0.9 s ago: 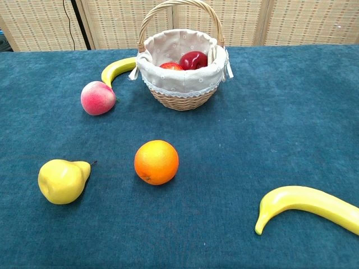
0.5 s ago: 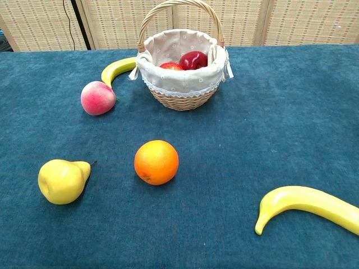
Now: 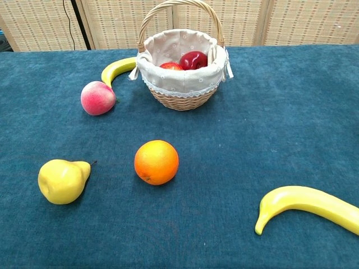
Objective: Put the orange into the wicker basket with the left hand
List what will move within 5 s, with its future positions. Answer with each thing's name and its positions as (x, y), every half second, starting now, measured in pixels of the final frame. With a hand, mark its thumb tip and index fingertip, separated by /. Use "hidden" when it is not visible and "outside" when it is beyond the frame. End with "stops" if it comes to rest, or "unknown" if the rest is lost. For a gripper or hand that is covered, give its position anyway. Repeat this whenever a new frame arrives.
orange: (156, 163) (156, 163) (156, 163) (156, 163) (152, 140) (130, 77) (139, 34) (167, 44) (178, 61) (173, 63) (171, 65)
left robot hand: outside (26, 156)/(61, 67) (93, 187)/(128, 106) (133, 188)/(160, 131) (141, 155)/(156, 120) (118, 97)/(134, 54) (128, 52)/(144, 12) (155, 59)/(173, 20) (153, 79)/(178, 17) (104, 77)/(124, 3) (7, 89)/(21, 3)

